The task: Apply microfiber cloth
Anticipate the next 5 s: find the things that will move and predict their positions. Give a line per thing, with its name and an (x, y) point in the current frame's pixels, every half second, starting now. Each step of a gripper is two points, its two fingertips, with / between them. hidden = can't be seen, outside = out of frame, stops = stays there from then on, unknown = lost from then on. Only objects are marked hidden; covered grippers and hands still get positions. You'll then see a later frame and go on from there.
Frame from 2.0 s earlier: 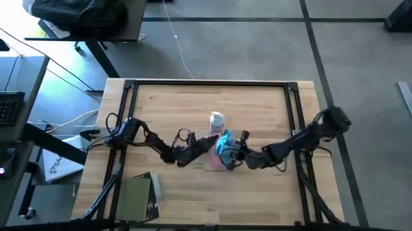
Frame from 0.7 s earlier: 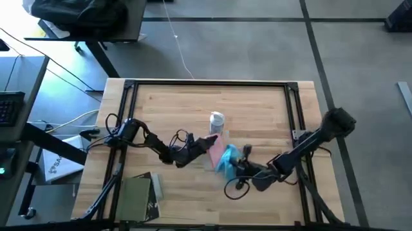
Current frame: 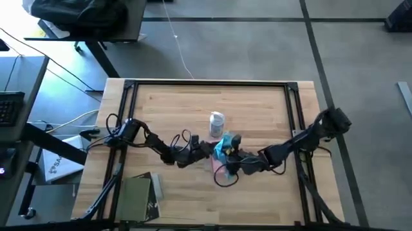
blue microfiber cloth: (224, 153) (225, 160) (225, 161) (225, 163) (224, 164) (232, 153) (230, 157) (228, 160) (230, 173) (224, 174) (221, 178)
right gripper: (223, 150)/(221, 153) (225, 163)/(223, 166) (225, 156)/(224, 159) (225, 152)/(223, 155) (221, 151)/(221, 154) (232, 146)/(232, 149) (229, 153)/(228, 156) (226, 160)/(225, 164) (230, 174)/(229, 177) (222, 161)/(222, 165) (218, 161)/(218, 164)

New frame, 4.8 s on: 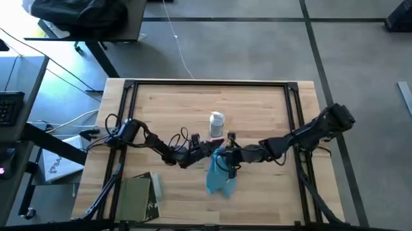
phone with pink case: (220, 154) (220, 152) (220, 152) (220, 152) (220, 151) (218, 153) (216, 158) (217, 162) (218, 168) stops
blue microfiber cloth: (221, 174) (223, 181) (228, 174) (230, 161) (225, 165) (228, 169) (231, 172) (231, 171) stops
left gripper: (223, 139)/(221, 144) (223, 137)/(221, 141) (223, 136)/(221, 140) (225, 138)/(223, 142) (225, 137)/(222, 141) (222, 139)/(219, 140) (222, 152)/(221, 149) (225, 162)/(224, 157) (227, 170)/(226, 165) (228, 175)/(227, 175) (225, 179)/(224, 182)
right gripper: (218, 154)/(218, 157) (221, 167)/(222, 171) (234, 162)/(234, 165) (225, 153)/(225, 157) (222, 153)/(221, 157) (229, 165)/(228, 168) (238, 168)/(237, 172) (236, 164)/(236, 167) (233, 162)/(233, 165) stops

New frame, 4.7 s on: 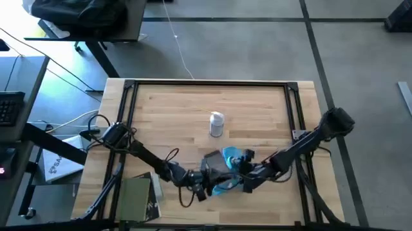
phone with pink case: (218, 166) (215, 171) (212, 177) (212, 181) (212, 186) (213, 186) (215, 184) stops
blue microfiber cloth: (229, 169) (231, 167) (233, 165) (228, 172) (218, 180) (212, 173) (220, 160) (227, 170) (230, 189) (217, 167) (222, 176)
left gripper: (229, 175)/(228, 178) (223, 181)/(222, 184) (218, 187)/(217, 190) (217, 192)/(216, 195) (218, 197)/(216, 200) (218, 198)/(217, 201) (220, 195)/(218, 198) stops
right gripper: (230, 161)/(229, 164) (233, 158)/(232, 161) (236, 155)/(235, 158) (228, 166)/(228, 169) (215, 176)/(216, 179) (208, 170)/(209, 173) (219, 157)/(219, 160) (225, 165)/(226, 168) (227, 182)/(228, 185) (216, 163)/(216, 166) (219, 174)/(221, 177)

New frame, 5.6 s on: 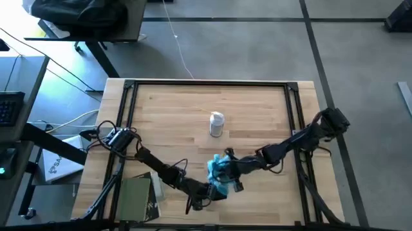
blue microfiber cloth: (219, 173) (211, 171) (215, 167) (218, 162) (221, 160) (214, 165) (211, 168) (217, 168) (224, 166) (226, 170) (225, 178)
right gripper: (216, 170)/(218, 173) (209, 169)/(210, 173) (213, 164)/(214, 168) (216, 160)/(217, 163) (220, 157)/(221, 160) (213, 163)/(214, 166) (210, 166)/(212, 170) (215, 165)/(217, 169) (223, 165)/(224, 168) (225, 170)/(226, 173) (223, 179)/(224, 182)

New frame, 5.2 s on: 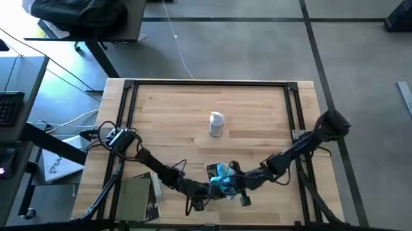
phone with pink case: (216, 182) (219, 184) (219, 184) (219, 184) (219, 185) (219, 183) (217, 176) (216, 170) (215, 171) (217, 176) (220, 181)
blue microfiber cloth: (224, 181) (227, 184) (229, 166) (223, 168) (217, 169) (215, 172) (223, 180) (231, 188) (234, 181) (232, 174) (229, 169)
left gripper: (221, 192)/(220, 195) (223, 195)/(221, 198) (223, 194)/(221, 197) (223, 195)/(221, 197) (223, 195)/(221, 198) (223, 194)/(222, 197) (223, 185)/(222, 188) (223, 176)/(223, 179) (222, 178)/(222, 181) (225, 179)/(225, 183) (229, 179)/(230, 183)
right gripper: (222, 182)/(223, 185) (227, 179)/(227, 183) (231, 165)/(231, 168) (225, 167)/(225, 171) (218, 170)/(219, 173) (215, 173)/(216, 176) (225, 177)/(226, 180) (236, 181)/(236, 185) (239, 177)/(239, 180) (235, 172)/(234, 175) (231, 168)/(230, 171)

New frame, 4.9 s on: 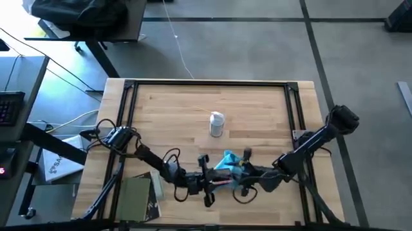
phone with pink case: (220, 181) (222, 179) (224, 178) (226, 179) (226, 180) (225, 175) (223, 168) stops
left gripper: (229, 179)/(229, 184) (231, 178)/(231, 182) (233, 177)/(233, 182) (235, 178)/(236, 182) (235, 180)/(236, 184) (233, 172)/(234, 176) (231, 163)/(232, 168) stops
right gripper: (231, 168)/(230, 171) (231, 167)/(230, 171) (232, 167)/(231, 171) (232, 168)/(231, 171) (233, 168)/(232, 171) (239, 168)/(239, 172) (243, 169)/(243, 172) stops

